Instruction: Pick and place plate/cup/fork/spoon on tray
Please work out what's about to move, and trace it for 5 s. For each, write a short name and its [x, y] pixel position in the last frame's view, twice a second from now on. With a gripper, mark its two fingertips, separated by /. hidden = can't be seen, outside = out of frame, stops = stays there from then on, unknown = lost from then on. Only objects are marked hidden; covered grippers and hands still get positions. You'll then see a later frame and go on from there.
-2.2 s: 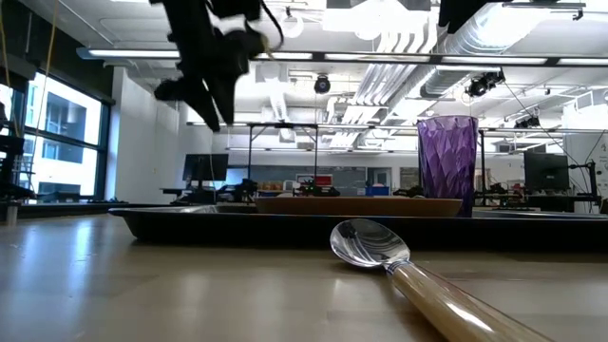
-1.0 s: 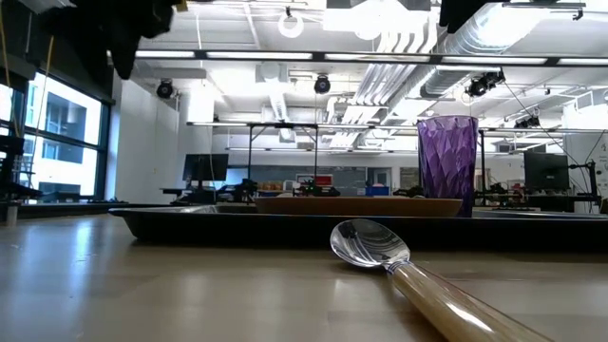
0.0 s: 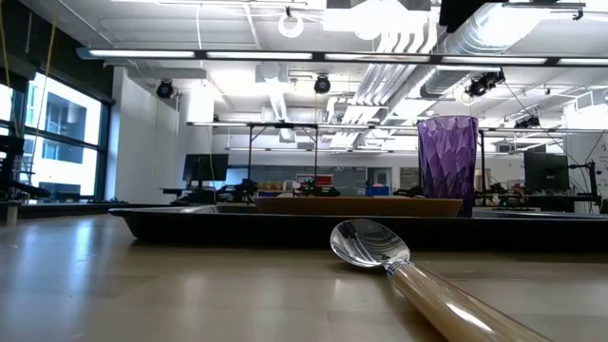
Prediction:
fork with wooden handle: hidden hidden hidden hidden hidden hidden [29, 155] [87, 141] [171, 158] [202, 171] [204, 193]
robot's left gripper: outside outside outside outside outside outside outside [132, 151]/[138, 148] [189, 162]/[195, 160] [213, 178]/[219, 176] [214, 198]/[219, 196]

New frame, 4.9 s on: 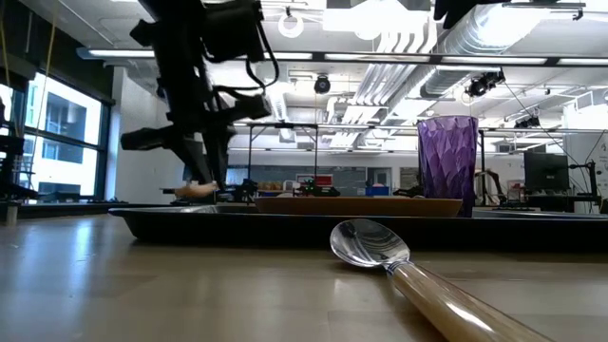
fork with wooden handle: [202, 190] [208, 205] [210, 212] [211, 217] stops
robot's left gripper: [214, 192]/[219, 191] [213, 217]/[219, 216] [207, 219]/[213, 218] [204, 219]/[216, 217] [202, 219]/[214, 217] [195, 200]/[206, 198] [220, 145]/[230, 140] [218, 72]/[225, 63] outside [127, 6]/outside [107, 27]/[107, 13]
robot's right gripper: [436, 21]/[444, 29] [438, 22]/[445, 30] [438, 22]/[446, 30] [438, 22]/[446, 30] [438, 22]/[446, 30] [438, 22]/[446, 30] [441, 20]/[448, 28] outside outside outside outside

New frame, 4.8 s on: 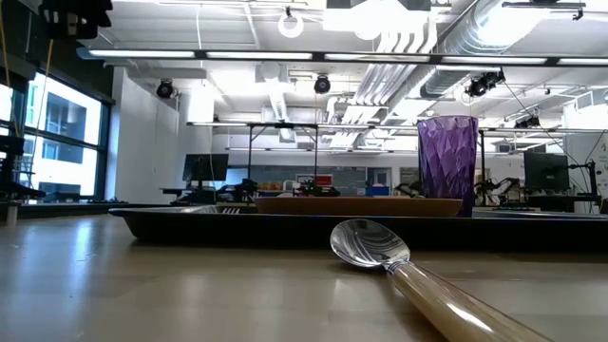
spoon with wooden handle: [435, 290] [435, 290] [435, 290] [435, 290] [438, 290] [445, 291] [452, 292] [460, 280] [411, 181] [183, 103] [192, 140]
robot's left gripper: [107, 26]/[108, 12] [110, 28]/[111, 16] [114, 30]/[115, 18] [115, 31]/[116, 18] [115, 31]/[116, 18] [118, 32]/[119, 21] stops
robot's right gripper: outside outside [391, 61]/[441, 90] [390, 212]/[443, 234] [380, 248]/[433, 268] [381, 287]/[433, 302] [408, 315]/[420, 318] [393, 290]/[402, 293] [282, 162]/[291, 166] [192, 105]/[197, 108] [197, 127]/[200, 129]

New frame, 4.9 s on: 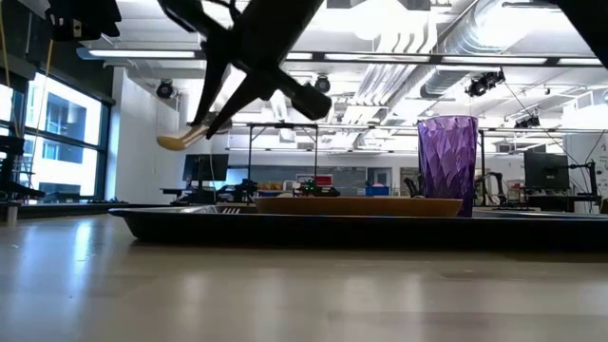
spoon with wooden handle: [188, 138] [214, 151] [224, 159] [225, 164] [226, 182] [227, 200] [229, 209] [232, 206] [235, 202] [232, 206] [228, 211]
robot's right gripper: [195, 124]/[198, 127] [220, 144]/[223, 146] [227, 151]/[230, 152] [226, 156]/[229, 157] [223, 191]/[226, 192] [226, 203]/[228, 204] [226, 207]/[229, 208] [225, 205]/[233, 209] [225, 205]/[234, 209] [221, 202]/[231, 207] [214, 179]/[224, 184]

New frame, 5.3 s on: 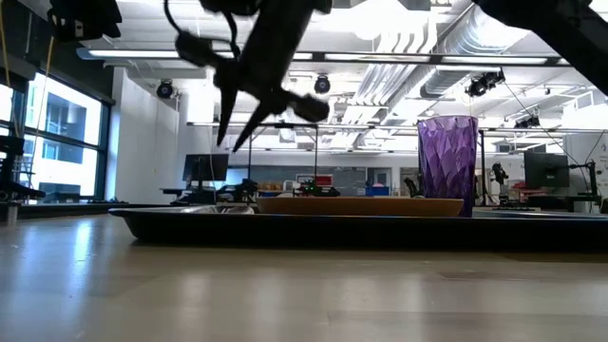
robot's left gripper: [118, 36]/[118, 24] [114, 32]/[115, 21] [115, 33]/[115, 21] [115, 33]/[115, 21] [123, 38]/[124, 24] [136, 47]/[143, 25] [138, 74]/[147, 54] [165, 115]/[182, 97] [189, 161]/[202, 151] [202, 193]/[203, 193] [188, 207]/[188, 207]
robot's right gripper: [217, 144]/[228, 150] [198, 123]/[213, 131] [153, 163]/[169, 172] [156, 152]/[173, 161] [221, 41]/[235, 50] outside outside outside outside outside outside

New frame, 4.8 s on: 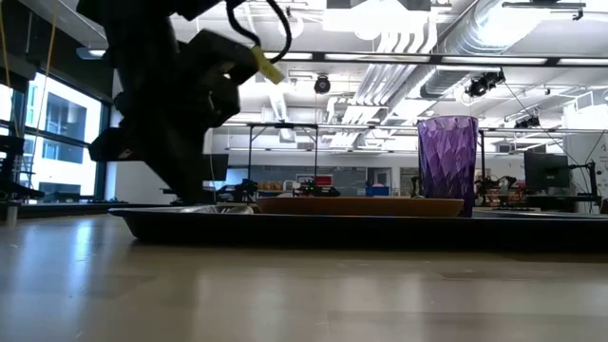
robot's left gripper: [193, 205]/[193, 205] [183, 217]/[183, 217] [182, 228]/[182, 228] [188, 231]/[188, 231] [199, 229]/[199, 229] [201, 229]/[201, 229] [198, 230]/[198, 230] [190, 202]/[190, 202] [172, 187]/[172, 187] [177, 181]/[177, 181] [210, 68]/[210, 68]

